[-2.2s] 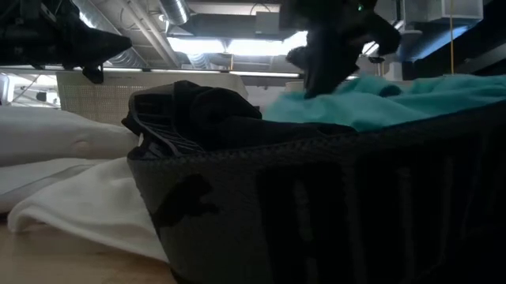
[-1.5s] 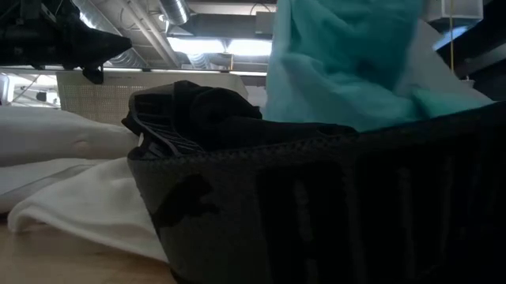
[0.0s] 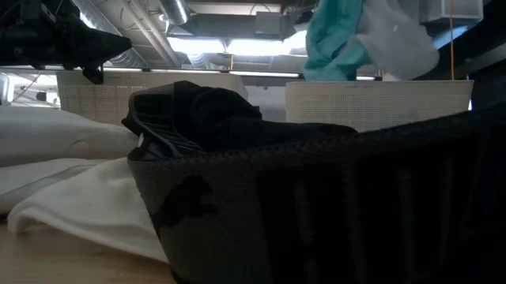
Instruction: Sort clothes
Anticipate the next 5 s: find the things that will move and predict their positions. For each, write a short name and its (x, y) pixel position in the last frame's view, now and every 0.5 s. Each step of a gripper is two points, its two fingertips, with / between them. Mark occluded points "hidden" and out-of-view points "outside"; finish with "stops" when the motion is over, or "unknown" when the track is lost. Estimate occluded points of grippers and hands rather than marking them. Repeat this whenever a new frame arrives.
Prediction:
teal and gray garment: (368, 38) (368, 56) (371, 77) (379, 99) hidden hidden hidden hidden hidden hidden hidden
white perforated basket: (379, 126) (379, 126) (379, 126) (379, 126) (379, 126) (379, 126) (372, 125) (370, 125) stops
robot's right gripper: outside outside (347, 49)/(347, 49) (350, 97)/(350, 96) (349, 124)/(349, 124) (349, 144)/(350, 144) (347, 140)/(350, 138) (341, 111)/(350, 108) (336, 84)/(347, 85) (335, 61)/(343, 66) (344, 33)/(344, 43)

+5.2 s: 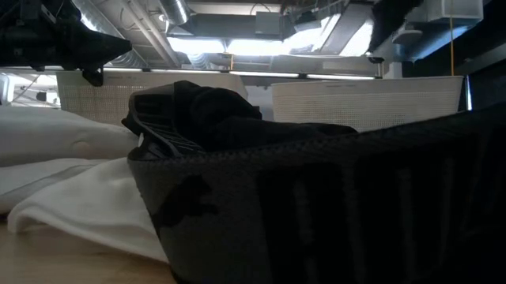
blue sock: hidden hidden hidden hidden hidden hidden hidden (358, 55) (348, 28) (357, 60) (362, 96)
robot's right gripper: (362, 44)/(357, 52) (397, 95)/(388, 99) (410, 135)/(398, 135) (408, 163)/(398, 159) (405, 165)/(401, 163) (403, 159)/(402, 158) (372, 99)/(371, 99) (335, 29)/(334, 29) outside (347, 54)/(349, 53) (356, 92)/(357, 91)

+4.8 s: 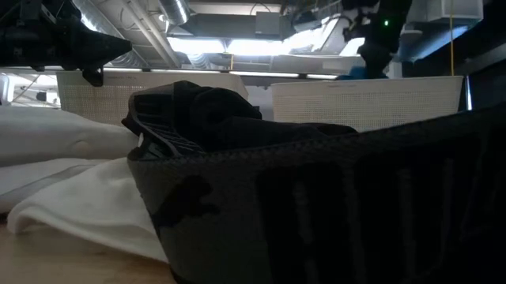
robot's right gripper: (356, 81)/(357, 80) (358, 98)/(359, 97) (356, 101)/(360, 96) (349, 75)/(355, 71) (331, 47)/(334, 55) (333, 48)/(332, 60) (338, 96)/(338, 104) (344, 144)/(343, 149) (353, 191)/(355, 185) (353, 196)/(353, 193) (346, 192)/(347, 190)

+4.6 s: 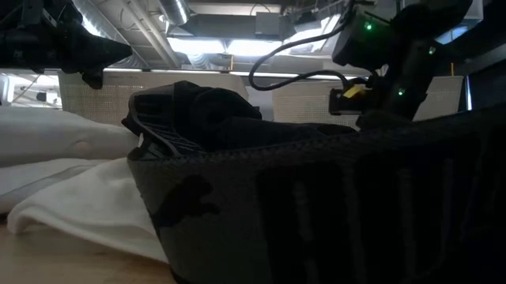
light gray shirt: hidden hidden hidden (332, 126) (329, 91) (317, 70) (329, 63) (366, 50) (367, 44) (365, 47) (365, 67)
robot's right gripper: (351, 194)/(351, 192) (347, 192)/(347, 190) (340, 172)/(340, 171) (321, 113)/(321, 113) (302, 39)/(302, 40) outside outside outside outside outside (333, 12)/(334, 12)

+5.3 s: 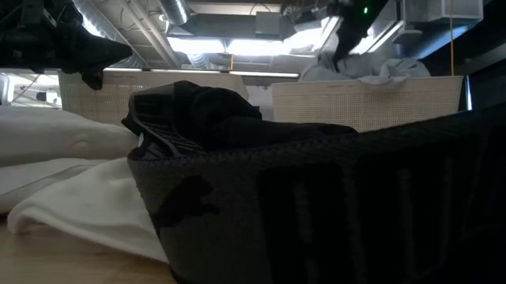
light gray shirt: (364, 82) (374, 92) (376, 94) (376, 94) (376, 94) (376, 96) (375, 99) (374, 95) stops
robot's left gripper: (130, 51)/(130, 51) (130, 51)/(130, 51) (130, 51)/(130, 50) (130, 51)/(130, 50) (130, 51)/(130, 50) (130, 51)/(130, 50) (130, 51)/(130, 51) (130, 51)/(130, 51) (130, 51)/(129, 50) (147, 47)/(147, 47) (165, 20)/(165, 20)
robot's right gripper: (326, 56)/(326, 55) (323, 99)/(324, 99) (318, 90)/(322, 87) (335, 47)/(336, 51) (376, 68)/(372, 71) (363, 85)/(361, 81) (363, 107)/(362, 105) (346, 52)/(348, 56) (324, 34)/(320, 45) (314, 42)/(307, 53) (324, 59)/(319, 70)

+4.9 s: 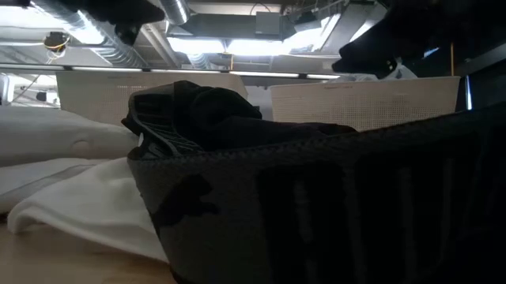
black Puma underwear: (320, 193) (320, 193) (320, 193) (320, 193) (319, 190) (321, 188) (313, 177) (302, 164) (297, 156) stops
white buttoned shirt: (83, 156) (83, 156) (83, 156) (83, 156) (83, 156) (86, 154) (107, 136) (149, 104) (193, 73) (221, 51) (229, 39)
white cloth: (107, 208) (107, 208) (107, 208) (106, 209) (104, 211) (103, 215) (98, 223) (94, 232) (91, 239) stops
robot's left gripper: (161, 17)/(161, 17) (186, 49)/(186, 49) (154, 78)/(153, 64) (125, 124)/(140, 121) (124, 175)/(137, 182) (135, 183)/(136, 183) (177, 110)/(177, 109) (203, 36)/(203, 36) outside outside outside
robot's right gripper: (326, 59)/(320, 70) (312, 80)/(309, 89) (316, 110)/(311, 121) (321, 144)/(322, 146) (316, 170)/(320, 167) (301, 168)/(308, 164) (295, 166)/(302, 160) (296, 169)/(303, 163) (297, 172)/(304, 166) stops

